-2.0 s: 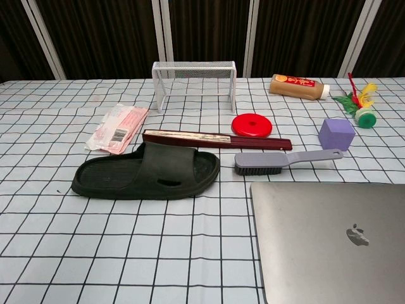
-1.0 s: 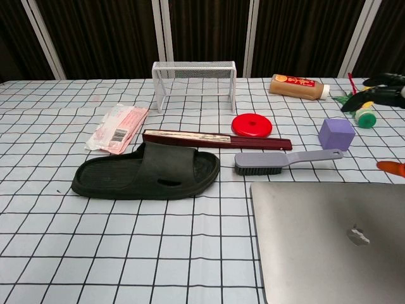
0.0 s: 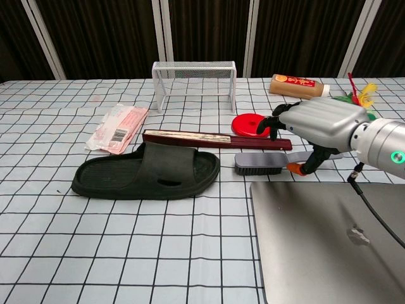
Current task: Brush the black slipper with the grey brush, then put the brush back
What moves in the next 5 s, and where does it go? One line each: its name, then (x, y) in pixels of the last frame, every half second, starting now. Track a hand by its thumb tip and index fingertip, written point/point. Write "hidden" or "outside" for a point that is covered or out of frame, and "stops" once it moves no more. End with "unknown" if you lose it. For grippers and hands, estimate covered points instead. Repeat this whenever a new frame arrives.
grey brush: (285, 161) (285, 161) (285, 161) (285, 163) (285, 162) (282, 161) (280, 151) (271, 139) (242, 142) (216, 146) (191, 154)
black slipper: (147, 173) (147, 173) (147, 173) (147, 173) (147, 173) (147, 173) (147, 173) (147, 173) (147, 173) (148, 172) (156, 171)
left robot hand: outside outside outside outside outside outside outside (7, 194)/(26, 153) (43, 197)/(86, 165) (60, 212)/(103, 176) (73, 216)/(116, 178)
right robot hand: (287, 166)/(258, 132) (276, 169)/(249, 139) (273, 172)/(251, 149) (272, 171)/(256, 153) (272, 171)/(257, 154) (267, 170)/(253, 152) (266, 161)/(251, 141) (257, 149)/(242, 128) (228, 151)/(214, 129) (206, 157)/(192, 134) (182, 165)/(167, 142)

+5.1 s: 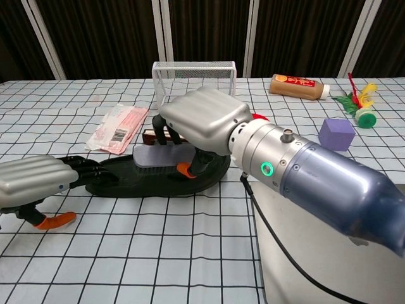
grey brush: (186, 155) (185, 155) (194, 154) (204, 156) (210, 154) (211, 152) (197, 154) (216, 148) (227, 139) (281, 119) (350, 143)
left robot hand: (75, 216)/(118, 179) (80, 221)/(123, 186) (80, 223)/(124, 186) (79, 224)/(123, 187) (78, 225)/(123, 187) (78, 225)/(123, 187) (78, 225)/(123, 187) (75, 229)/(121, 191) (69, 234)/(117, 194) (46, 217)/(96, 174) (20, 212)/(72, 167)
right robot hand: (177, 167)/(162, 144) (176, 166)/(161, 143) (184, 165)/(169, 144) (193, 167)/(179, 146) (198, 166)/(184, 143) (200, 164)/(184, 141) (190, 169)/(173, 146) (205, 163)/(188, 138) (214, 153)/(196, 127) (269, 132)/(251, 105) (337, 154)/(318, 130)

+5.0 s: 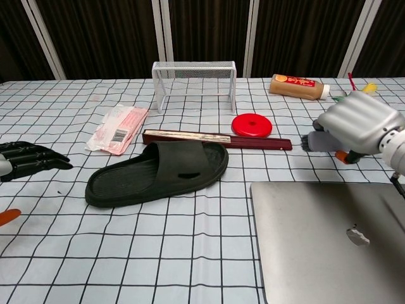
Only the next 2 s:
grey brush: (350, 143) (360, 168) (346, 168) (339, 162) (339, 163)
left robot hand: (20, 212)/(72, 167) (21, 210)/(72, 165) (14, 207)/(66, 163) (14, 210)/(66, 164) (9, 210)/(63, 161)
right robot hand: (337, 154)/(318, 130) (353, 178)/(327, 155) (337, 179)/(302, 152) (330, 173)/(286, 139) (327, 173)/(283, 140)

